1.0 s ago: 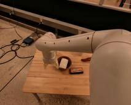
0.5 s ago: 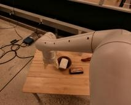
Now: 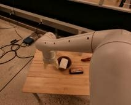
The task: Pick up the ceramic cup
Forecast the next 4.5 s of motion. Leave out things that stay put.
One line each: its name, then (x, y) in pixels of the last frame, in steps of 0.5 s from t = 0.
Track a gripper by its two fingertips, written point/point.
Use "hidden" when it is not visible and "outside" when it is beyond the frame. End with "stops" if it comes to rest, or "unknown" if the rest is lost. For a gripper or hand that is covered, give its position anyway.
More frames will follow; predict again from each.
robot's right gripper: (45, 70)/(58, 68) (45, 70)/(58, 68) (45, 69)/(58, 68) (55, 63)/(67, 62) (65, 55)/(76, 55) (70, 52)/(80, 50) (72, 51)/(82, 49) (73, 50)/(82, 48) (73, 50)/(82, 48) (76, 52)/(79, 51)

